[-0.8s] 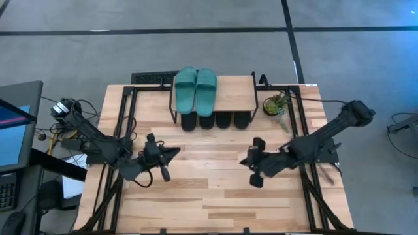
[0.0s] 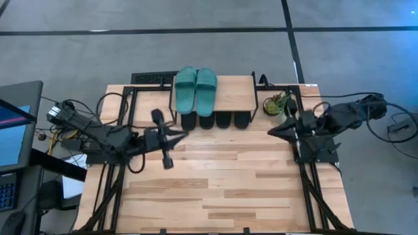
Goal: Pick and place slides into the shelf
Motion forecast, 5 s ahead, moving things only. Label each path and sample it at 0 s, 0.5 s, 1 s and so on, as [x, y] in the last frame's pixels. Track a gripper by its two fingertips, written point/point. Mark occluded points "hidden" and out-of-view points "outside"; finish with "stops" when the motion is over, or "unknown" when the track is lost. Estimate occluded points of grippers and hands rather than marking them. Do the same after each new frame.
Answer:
robot's left gripper: [192, 132]/[192, 132] [198, 108]/[198, 109] [167, 107]/[167, 108] [159, 115]/[159, 116] [158, 118]/[158, 119] [159, 119]/[159, 119] [161, 122]/[161, 123] [163, 124]/[163, 124] [163, 124]/[163, 125] [164, 125]/[165, 126] [168, 138]/[168, 139]
robot's right gripper: [266, 133]/[266, 133] [259, 131]/[259, 131] [262, 128]/[262, 128] [264, 127]/[264, 127] [265, 129]/[265, 129] [267, 131]/[267, 131] [262, 139]/[262, 139] [261, 139]/[261, 139] stops

